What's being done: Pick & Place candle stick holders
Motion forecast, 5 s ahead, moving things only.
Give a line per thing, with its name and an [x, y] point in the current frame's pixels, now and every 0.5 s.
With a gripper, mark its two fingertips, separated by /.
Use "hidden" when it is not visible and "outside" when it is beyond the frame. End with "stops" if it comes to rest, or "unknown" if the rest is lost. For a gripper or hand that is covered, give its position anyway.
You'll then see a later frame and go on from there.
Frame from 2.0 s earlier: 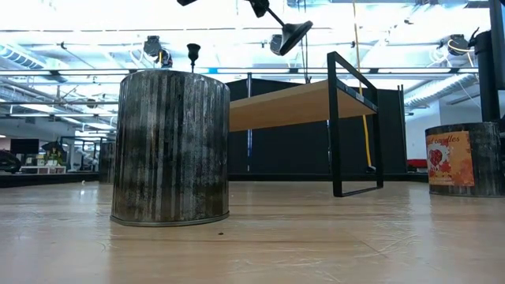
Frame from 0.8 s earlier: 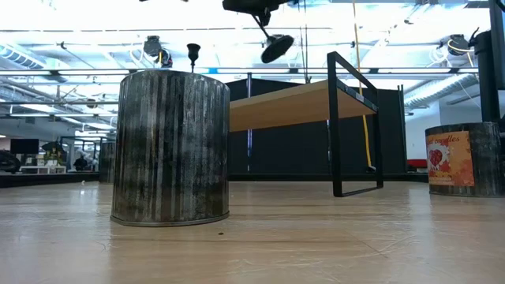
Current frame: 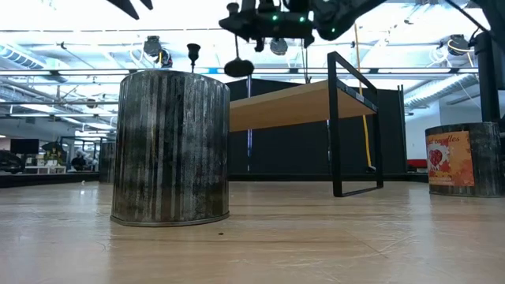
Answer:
short black candlestick holder: [237, 40] [236, 53] [235, 65] [234, 78] [232, 80] [230, 83] stops
robot's left gripper: [139, 21]/[151, 11] [132, 37]/[145, 25] [133, 36]/[146, 26] [133, 37]/[146, 27] [133, 38]/[146, 28] [133, 38]/[146, 29] [133, 38]/[146, 29] [133, 38]/[146, 29] [132, 38]/[145, 30] [130, 65]/[141, 54] [119, 90]/[125, 77]
robot's right gripper: [220, 20]/[220, 21] [218, 47]/[218, 48] [219, 55]/[219, 56] [217, 65]/[218, 65] [215, 69]/[215, 69] [212, 70]/[214, 72] [209, 67]/[212, 70] [207, 71]/[212, 76] [207, 82]/[213, 86] [213, 78]/[219, 82] [215, 70]/[220, 76]

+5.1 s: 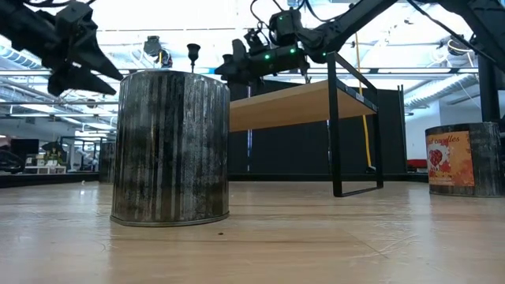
short black candlestick holder: [230, 84] [230, 84] [229, 80] [228, 73] [230, 73] [230, 79] [229, 77] [228, 74] [226, 80] [229, 85] [231, 85]
robot's left gripper: [118, 94]/[124, 80] [110, 118]/[116, 104] [109, 119]/[115, 106] [109, 119]/[115, 106] [110, 118]/[116, 105] [113, 114]/[119, 100] stops
robot's right gripper: [214, 69]/[220, 75] [216, 69]/[221, 75] [217, 65]/[219, 66] [218, 58]/[219, 59] [221, 58]/[222, 60] [221, 62]/[222, 63] [219, 61]/[220, 62] [218, 58]/[219, 59] [215, 62]/[217, 63] stops

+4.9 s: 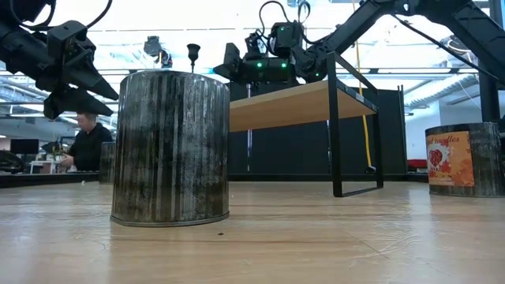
robot's left gripper: [114, 113]/[119, 98] [115, 111]/[120, 96] [115, 111]/[120, 96] [115, 111]/[120, 96] [115, 111]/[120, 95] [115, 111]/[120, 96] [115, 111]/[120, 96] [115, 111]/[120, 96] [117, 108]/[122, 93] [129, 87]/[124, 71] [135, 91]/[128, 74]
robot's right gripper: [214, 66]/[216, 67] [214, 66]/[215, 67] [213, 66]/[215, 68] [208, 66]/[213, 72] [207, 60]/[215, 68] [210, 51]/[218, 60] [219, 33]/[226, 42] [243, 15]/[248, 21] [278, 1]/[278, 2] outside outside

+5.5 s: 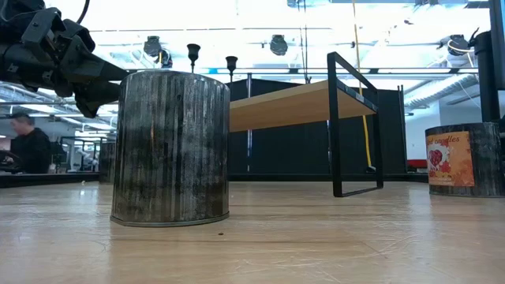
robot's left gripper: [136, 92]/[129, 76] [135, 95]/[129, 79] [131, 92]/[121, 74] [130, 89]/[118, 70] [130, 89]/[118, 70] [130, 89]/[118, 70] [130, 90]/[118, 71] [130, 90]/[118, 72] [130, 90]/[118, 72] [130, 90]/[118, 72] [131, 86]/[119, 66]

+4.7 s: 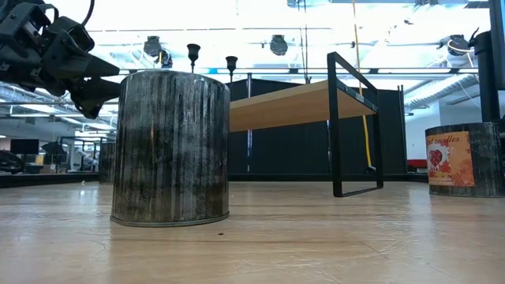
tall black candlestick holder: hidden [502, 130] hidden hidden [288, 2] [272, 14] [258, 50] [249, 75] [250, 72] [255, 65] [256, 67]
robot's right gripper: outside outside outside outside outside outside [275, 36]/[275, 37] [269, 60]/[269, 60] [268, 59]/[269, 60] [276, 46]/[276, 47] [274, 46]/[275, 47]

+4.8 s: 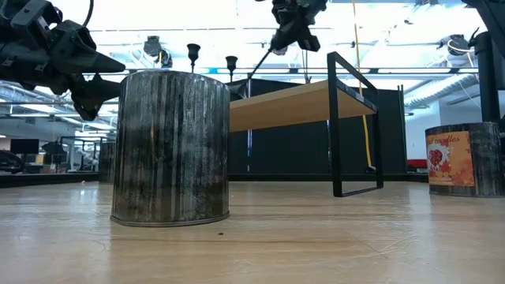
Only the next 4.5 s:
tall black candlestick holder: [257, 65] [255, 69] [253, 74] [250, 78] [247, 77] [240, 75] stops
robot's right gripper: [276, 46]/[276, 47] [273, 48]/[274, 49] [271, 50]/[272, 52] [265, 49]/[266, 51] [261, 46]/[263, 50] [255, 40]/[256, 44] [247, 31]/[249, 35] outside outside [415, 10]/[415, 10]

